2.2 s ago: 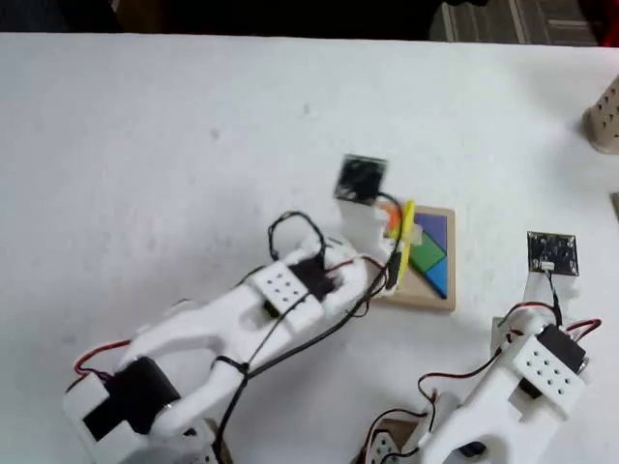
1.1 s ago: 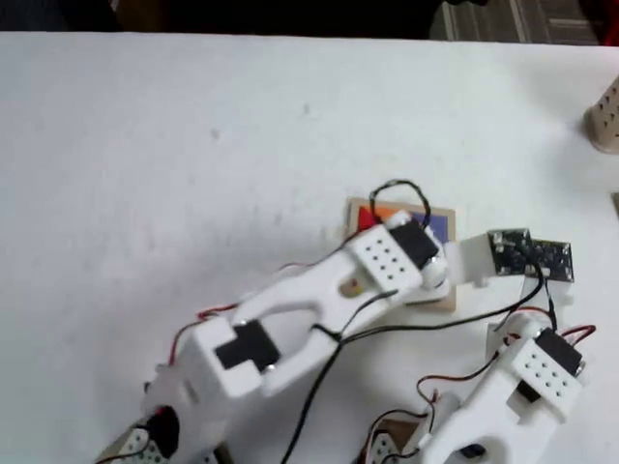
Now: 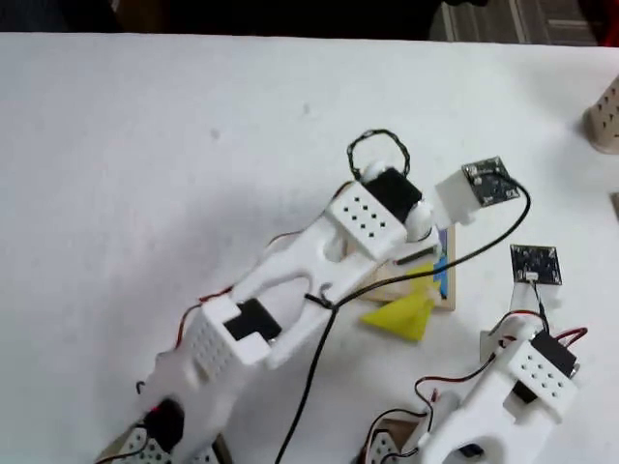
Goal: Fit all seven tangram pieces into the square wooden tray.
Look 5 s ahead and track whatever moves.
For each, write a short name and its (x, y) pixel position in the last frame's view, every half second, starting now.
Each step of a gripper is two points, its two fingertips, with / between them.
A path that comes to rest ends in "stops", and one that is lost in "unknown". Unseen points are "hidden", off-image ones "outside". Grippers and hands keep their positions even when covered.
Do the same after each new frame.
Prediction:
large yellow triangle: (406, 313) (406, 313) (406, 313) (407, 312) (408, 307) (408, 300) (403, 281) (403, 270) (410, 268) (420, 261) (423, 261)
left gripper: (435, 294)/(425, 284) (405, 269)/(386, 259) (317, 276)/(302, 270) (239, 299)/(239, 294) (232, 304)/(231, 298) (231, 307)/(229, 301) stops
right gripper: (503, 342)/(489, 340) (493, 337)/(479, 335) (451, 329)/(433, 332) (413, 328)/(388, 338) (418, 321)/(389, 333) (425, 313)/(397, 325) (435, 300)/(409, 311) (433, 288)/(407, 296) (398, 291)/(368, 302) (446, 290)/(421, 299) (473, 275)/(453, 278)

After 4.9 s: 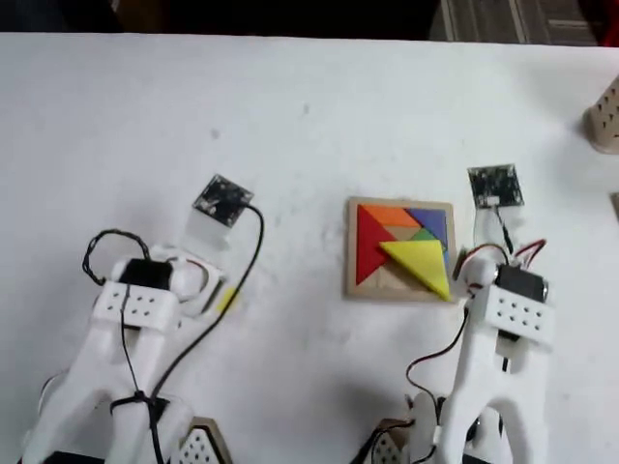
large yellow triangle: (424, 261) (421, 261) (419, 261) (418, 263) (418, 266) (416, 275) (417, 276) (402, 275) stops
left gripper: (232, 309)/(230, 304) (233, 310)/(230, 303) (234, 310)/(230, 302) (234, 310)/(230, 301) (234, 310)/(230, 301) (234, 310)/(230, 301) (221, 301)/(217, 294) (212, 292)/(210, 288) (197, 291)/(200, 289) (181, 307)/(186, 308) (163, 336)/(169, 338)
right gripper: (479, 277)/(459, 279) (449, 266)/(425, 273) (419, 255)/(391, 267) (408, 252)/(379, 266) (415, 253)/(386, 265) (438, 249)/(406, 252) (474, 271)/(452, 279) (443, 276)/(419, 287) (446, 292)/(422, 297) (436, 310)/(412, 312) (419, 328)/(395, 332)

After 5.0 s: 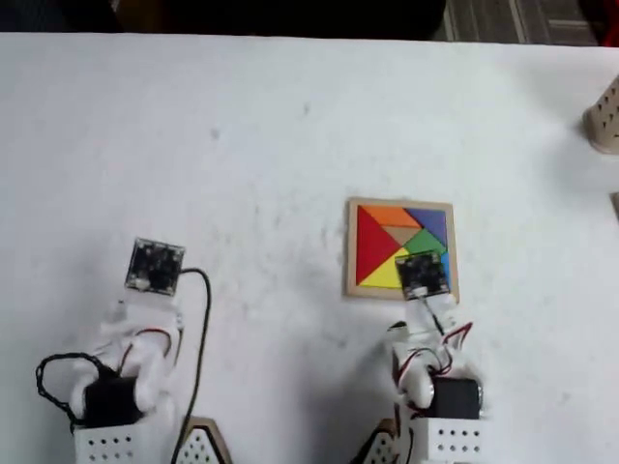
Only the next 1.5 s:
right gripper: (419, 328)/(395, 332) (441, 336)/(419, 334) (400, 330)/(375, 337) (400, 330)/(375, 337)

